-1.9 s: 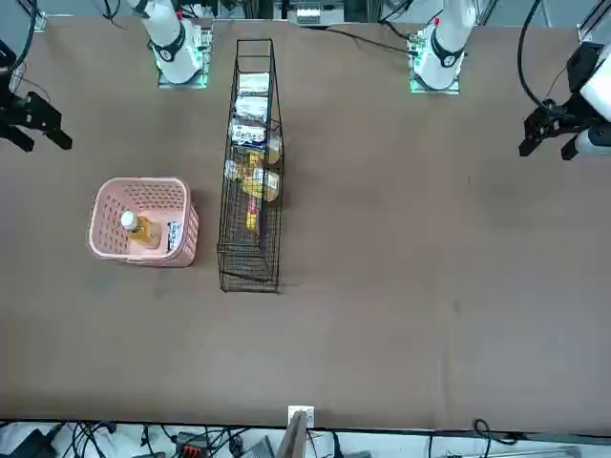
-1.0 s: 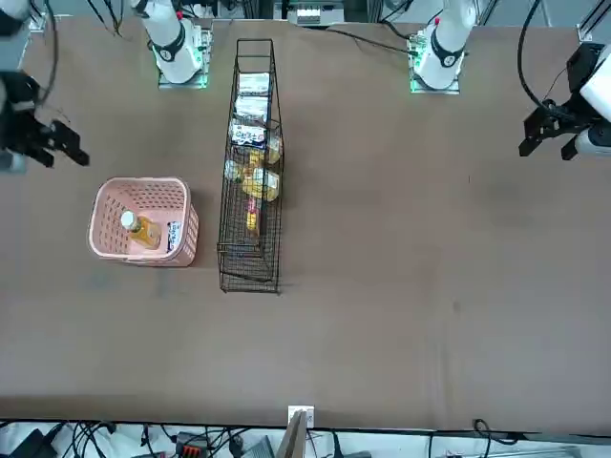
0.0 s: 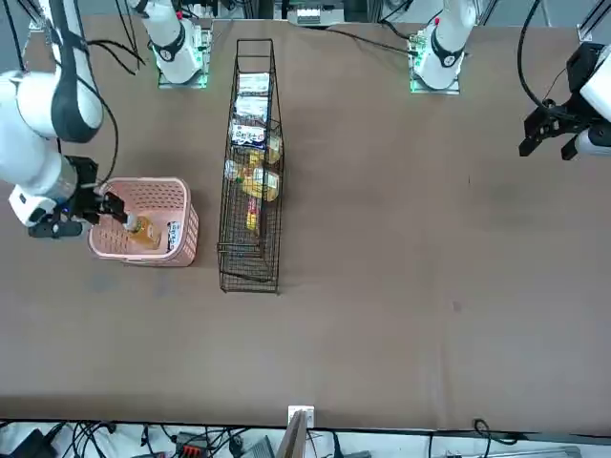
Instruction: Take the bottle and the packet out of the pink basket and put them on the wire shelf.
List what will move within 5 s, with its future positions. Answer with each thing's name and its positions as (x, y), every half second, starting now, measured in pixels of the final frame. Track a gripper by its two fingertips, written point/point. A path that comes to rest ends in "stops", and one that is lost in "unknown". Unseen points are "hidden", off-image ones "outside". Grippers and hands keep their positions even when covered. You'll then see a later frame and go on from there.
left gripper: (125, 221)/(97, 222) (138, 227)/(113, 228) (144, 223)/(120, 226) (146, 222)/(122, 225) (146, 223)/(122, 226) (146, 226)/(123, 229) stops

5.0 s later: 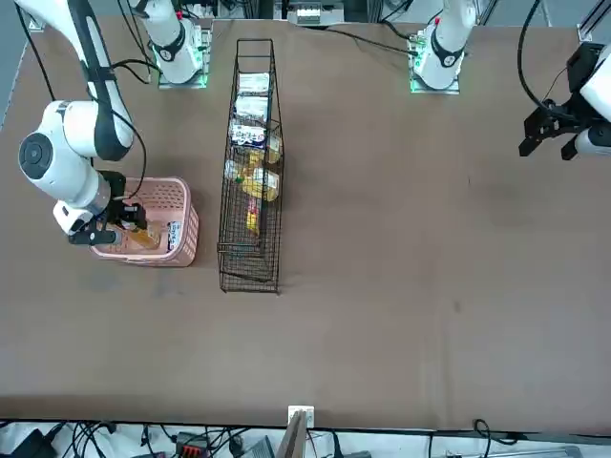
yellow drink bottle: (141, 232) (137, 230) (123, 220) (111, 209) (121, 208) (138, 213) (157, 218) (176, 219) (198, 220) (218, 218) (230, 218)
left gripper: (145, 228)/(127, 230) (140, 225)/(122, 227) (123, 214)/(103, 217) (110, 202)/(88, 206) (117, 198)/(96, 204) (130, 200)/(110, 210) (147, 204)/(130, 217) (165, 207)/(151, 221) (187, 208)/(174, 222) (208, 208)/(196, 220) (220, 208)/(209, 220)

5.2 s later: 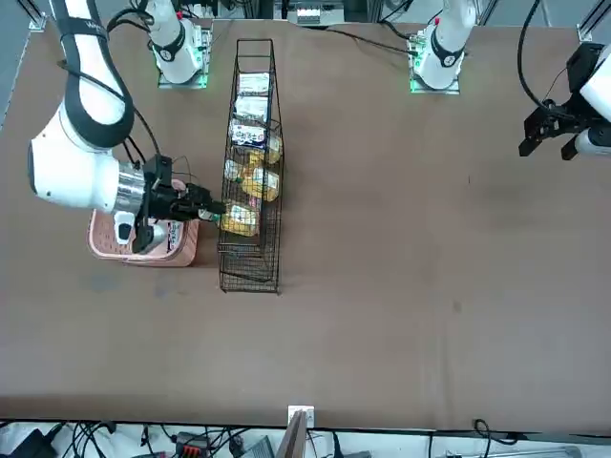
yellow drink bottle: (235, 219) (237, 219) (242, 219) (246, 218) (247, 218) stops
left gripper: (225, 209)/(215, 220) (228, 210)/(218, 220) (234, 210)/(224, 220) (239, 209)/(228, 219) (240, 209)/(229, 219) (238, 207)/(228, 219) (227, 211)/(215, 221) (213, 216)/(200, 224) (183, 220)/(166, 230) (158, 225)/(135, 232) (150, 226)/(125, 229)

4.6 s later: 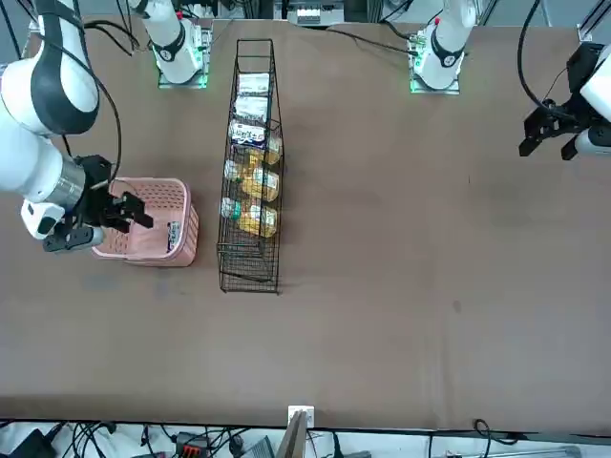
left gripper: (152, 226)/(128, 232) (150, 226)/(124, 228) (152, 227)/(125, 226) (165, 229)/(139, 227) (172, 228)/(147, 226) (175, 225)/(151, 224) (176, 222)/(153, 222) (178, 223)/(156, 223) (180, 224)/(158, 225) stops

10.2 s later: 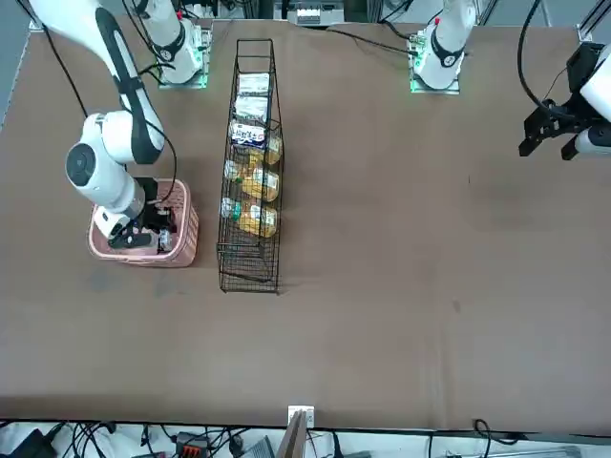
blue and white packet: (165, 238) (155, 226) (136, 213) (119, 200) (120, 188) (129, 177) (165, 158) (186, 146) (203, 149) (219, 153) (228, 155)
left gripper: (173, 231)/(160, 232) (163, 218)/(149, 219) (146, 202)/(130, 203) (131, 188)/(112, 189) (132, 176)/(111, 181) (140, 164)/(118, 175) (173, 146)/(154, 163) (191, 134)/(173, 157) (205, 137)/(190, 162) (219, 140)/(208, 167) (226, 141)/(217, 170)

